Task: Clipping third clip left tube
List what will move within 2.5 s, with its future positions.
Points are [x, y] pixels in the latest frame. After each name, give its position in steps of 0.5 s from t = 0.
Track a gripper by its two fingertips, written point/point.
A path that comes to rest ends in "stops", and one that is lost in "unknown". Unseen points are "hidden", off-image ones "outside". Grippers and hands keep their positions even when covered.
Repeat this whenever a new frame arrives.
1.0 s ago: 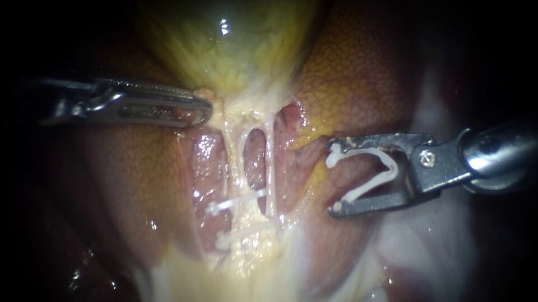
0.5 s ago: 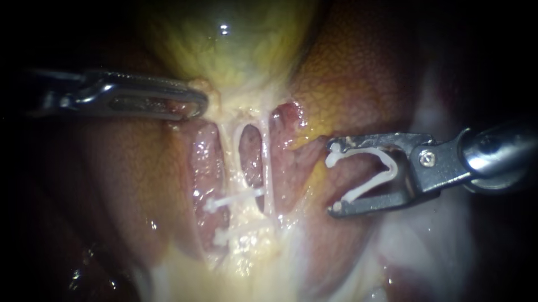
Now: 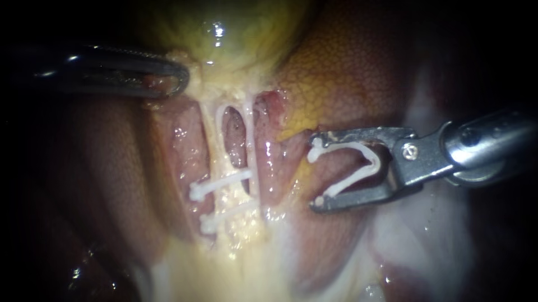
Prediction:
white surgical clip: [344, 169] [293, 162] [265, 164] [247, 158] [229, 152] [212, 147]
left gripper: [187, 74]/[186, 85] [192, 76]/[191, 87] [196, 80]/[194, 91] [198, 81]/[196, 91] stops
right gripper: [311, 138]/[311, 206] [261, 137]/[261, 200] [237, 142]/[236, 200] [217, 138]/[220, 192] [196, 134]/[203, 183] [176, 130]/[187, 174]

